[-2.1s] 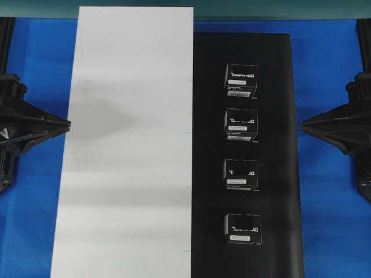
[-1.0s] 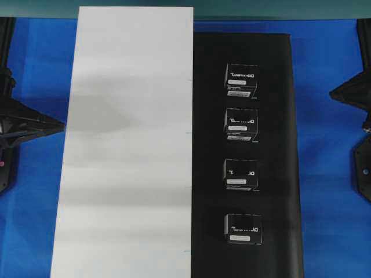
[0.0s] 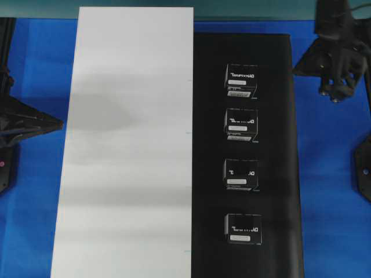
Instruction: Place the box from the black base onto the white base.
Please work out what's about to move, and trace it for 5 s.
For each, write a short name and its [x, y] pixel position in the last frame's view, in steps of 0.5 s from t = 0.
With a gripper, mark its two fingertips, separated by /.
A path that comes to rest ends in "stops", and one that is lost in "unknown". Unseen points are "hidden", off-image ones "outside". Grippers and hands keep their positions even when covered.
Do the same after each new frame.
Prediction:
black Dynamixel box: [241, 81] [241, 81] [241, 81] [241, 81] [241, 81] [241, 81] [241, 81] [241, 78] [238, 69] [216, 56] [189, 58]
robot's right gripper: [294, 75]/[294, 73] [282, 84]/[283, 56] [270, 96]/[269, 61] [261, 95]/[261, 62] [250, 97]/[250, 62] [242, 97]/[243, 63] [239, 95]/[240, 67] [240, 95]/[241, 74] [241, 84]/[241, 62] [217, 66]/[215, 43] [190, 72]/[188, 49]

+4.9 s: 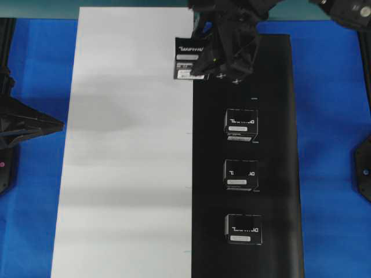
black Dynamixel box: [192, 58] [180, 56] [177, 60] stops
robot's left gripper: [48, 115]/[48, 115] [47, 116]/[47, 116] [43, 118]/[43, 118] [44, 119]/[44, 119] [43, 121]/[43, 121] [40, 120]/[40, 120] [40, 120]/[40, 120] [36, 119]/[36, 119] stops
robot's right gripper: [193, 71]/[191, 48] [180, 70]/[179, 48] [177, 73]/[176, 50] [176, 75]/[174, 49] [171, 81]/[171, 42] [173, 72]/[173, 31] [189, 61]/[190, 17] [223, 81]/[225, 37] [239, 96]/[244, 53] [247, 104]/[252, 61] [248, 105]/[254, 63]

